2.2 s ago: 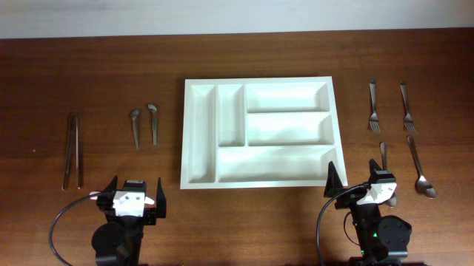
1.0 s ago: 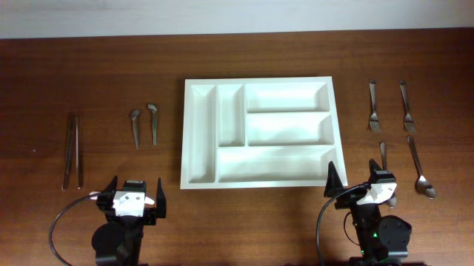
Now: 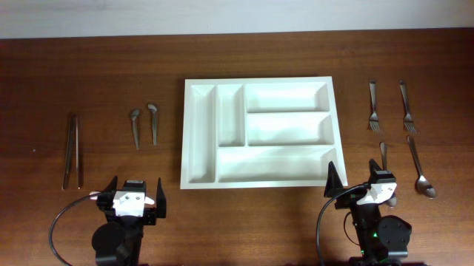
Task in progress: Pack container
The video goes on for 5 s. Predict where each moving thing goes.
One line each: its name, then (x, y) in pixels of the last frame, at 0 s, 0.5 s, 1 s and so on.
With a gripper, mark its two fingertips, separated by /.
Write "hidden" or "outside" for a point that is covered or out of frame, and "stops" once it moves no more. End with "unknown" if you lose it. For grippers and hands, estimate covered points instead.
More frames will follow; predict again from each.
robot's right gripper: (332, 163)/(369, 161) (332, 163)/(369, 161) (332, 162)/(368, 161) (366, 152)/(409, 158) (411, 121)/(446, 133) (412, 136)/(447, 145) (420, 141)/(457, 150) (382, 144)/(420, 143) (382, 160)/(419, 158) (379, 159)/(415, 157) (372, 176)/(407, 175)

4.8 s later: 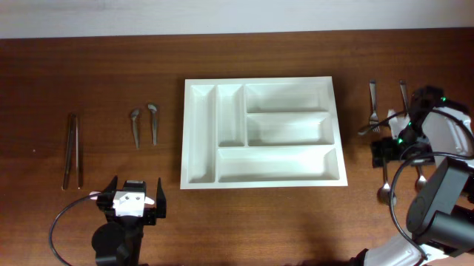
robot's right gripper: (375, 166)/(410, 165) (368, 181)/(402, 180) (369, 178)/(400, 178) (368, 175)/(402, 176) (367, 175)/(401, 176) (364, 173)/(397, 175) (365, 172)/(397, 174) (369, 172)/(391, 173) (370, 176)/(393, 178) (382, 180)/(396, 183) (388, 181)/(392, 181)

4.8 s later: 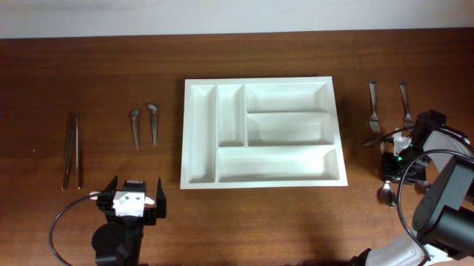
large metal spoon: (386, 177) (390, 175) (393, 174) (362, 100) (325, 88) (300, 86) (293, 97) (287, 106) stops
robot's right gripper: (386, 181)/(392, 182) (391, 181)/(391, 181) (393, 177)/(393, 177) (359, 102)/(359, 102) (309, 76)/(309, 76) (292, 87)/(293, 87) (285, 95)/(285, 96) (284, 87)/(287, 104) (306, 44)/(330, 67) (376, 75)/(417, 72) (418, 123)/(456, 127)

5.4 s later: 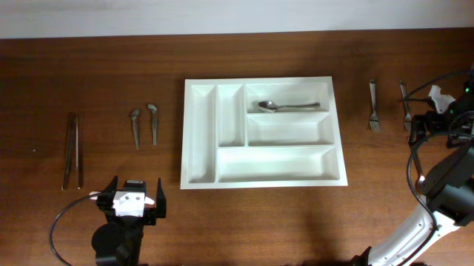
robot's right gripper: (412, 145)/(447, 146) (408, 160)/(444, 163) (408, 156)/(443, 158) (411, 164)/(446, 170) (426, 152)/(466, 160) (408, 167)/(445, 167) (397, 166)/(430, 163) (393, 169)/(424, 167) (398, 169)/(431, 169) stops

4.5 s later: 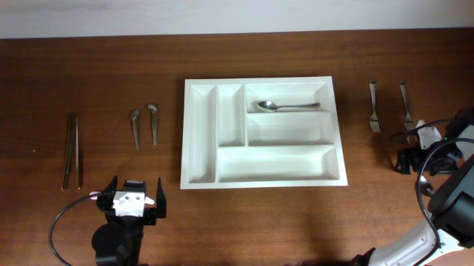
large metal spoon: (421, 169) (419, 168) (417, 167) (416, 140) (400, 99) (363, 60) (320, 59) (296, 72) (289, 79) (286, 85) (286, 90)
robot's right gripper: (398, 170)/(430, 170) (400, 170)/(429, 170) (412, 169)/(417, 169) (414, 161)/(414, 161) (408, 82)/(408, 82) (351, 51)/(352, 51) (318, 53)/(318, 53) (295, 70)/(295, 71) (286, 82)/(287, 82) (286, 90)/(286, 92) (287, 78)/(291, 96)

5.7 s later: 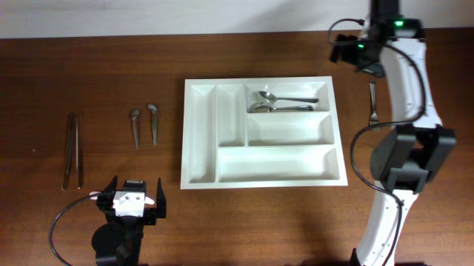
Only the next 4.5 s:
metal fork: (374, 107) (374, 107) (374, 107) (374, 107) (374, 107) (374, 107) (374, 107) (374, 106) (374, 103) (379, 91)
robot's right gripper: (336, 60)/(368, 69) (364, 77)/(398, 80) (354, 95)/(384, 97) (355, 97)/(385, 98) (355, 99)/(386, 100) (352, 105)/(382, 106) (355, 105)/(384, 107) (359, 105)/(380, 108) (369, 106)/(371, 107) (379, 89)/(379, 89)

